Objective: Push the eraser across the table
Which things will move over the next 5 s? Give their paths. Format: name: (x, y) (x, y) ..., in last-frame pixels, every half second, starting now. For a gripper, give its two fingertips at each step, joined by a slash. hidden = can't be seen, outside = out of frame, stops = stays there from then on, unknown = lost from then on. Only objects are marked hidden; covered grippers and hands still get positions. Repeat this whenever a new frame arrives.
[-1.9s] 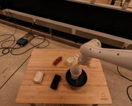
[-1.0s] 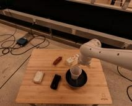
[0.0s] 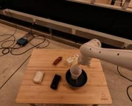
black eraser: (56, 82) (56, 82) (56, 82) (56, 82) (56, 82) (56, 82) (56, 82) (56, 82) (56, 82) (56, 81) (58, 77)
robot's right gripper: (74, 67)/(88, 68) (72, 67)/(87, 67) (68, 73)/(82, 68) (62, 85)/(74, 74) (54, 92)/(64, 78) (51, 91)/(59, 77) (52, 91)/(59, 77) (53, 91)/(59, 77) (53, 89)/(59, 75) (53, 86)/(58, 73) (52, 82)/(58, 69)

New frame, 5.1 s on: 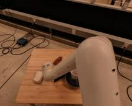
black eraser: (58, 77) (59, 77) (59, 77) (59, 77) (59, 77) (59, 77) (59, 77) (58, 76) (55, 74) (52, 72) (48, 69)
robot's right gripper: (52, 81)/(58, 68) (50, 76)/(57, 64) (51, 79)/(59, 68) (55, 81)/(59, 76) (59, 80)/(59, 79) (61, 80)/(61, 80) (62, 81)/(63, 80) (62, 79)/(62, 79) (58, 77)/(59, 76) (55, 75)/(55, 75) (50, 73)/(50, 73)

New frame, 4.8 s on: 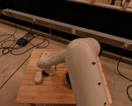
black eraser: (49, 71) (46, 67) (43, 64) (40, 61) (38, 58) (37, 56) (36, 55) stops
robot's right gripper: (52, 74)/(52, 73) (47, 71)/(48, 70) (45, 68)/(45, 67) (42, 64)/(42, 63) (39, 60)/(40, 59) (38, 57)/(38, 57) stops

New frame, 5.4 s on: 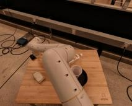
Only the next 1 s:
robot's right gripper: (36, 59)/(40, 56) (32, 62)/(41, 55) (30, 63)/(40, 56)

